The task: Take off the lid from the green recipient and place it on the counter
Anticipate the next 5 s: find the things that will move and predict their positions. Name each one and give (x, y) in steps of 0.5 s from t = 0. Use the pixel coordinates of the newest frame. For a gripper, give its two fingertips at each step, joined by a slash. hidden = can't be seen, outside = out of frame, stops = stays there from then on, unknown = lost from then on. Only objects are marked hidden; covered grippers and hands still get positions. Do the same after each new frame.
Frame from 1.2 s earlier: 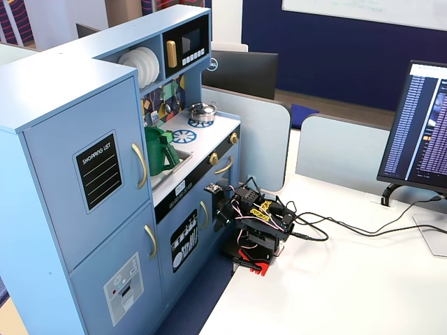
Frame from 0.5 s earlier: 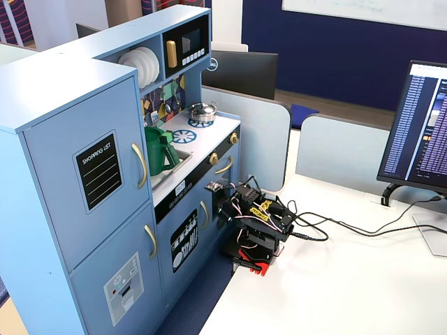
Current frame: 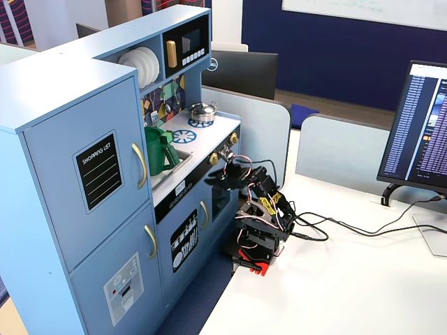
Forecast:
green lid: (153, 134) (153, 134) (153, 134) (153, 134) (153, 134) (153, 133) (170, 120) (185, 110) (189, 124) (190, 134) (191, 140)
robot gripper: (204, 181)/(208, 175) (190, 169)/(196, 161) (176, 158)/(185, 147) (161, 147)/(173, 133) (160, 142)/(170, 132) (159, 138)/(166, 132) (177, 126)/(184, 119) (193, 117)/(200, 110) (195, 130)/(204, 124) (195, 138)/(205, 133) (195, 151)/(205, 147)

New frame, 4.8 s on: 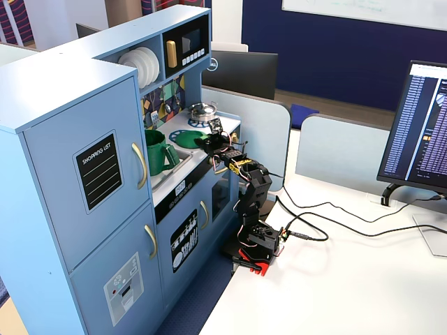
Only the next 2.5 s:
robot gripper: (195, 141)/(205, 137) (196, 166)/(204, 162) (198, 191)/(203, 187) (201, 210)/(205, 206) (207, 219)/(210, 216) (213, 228)/(215, 226)

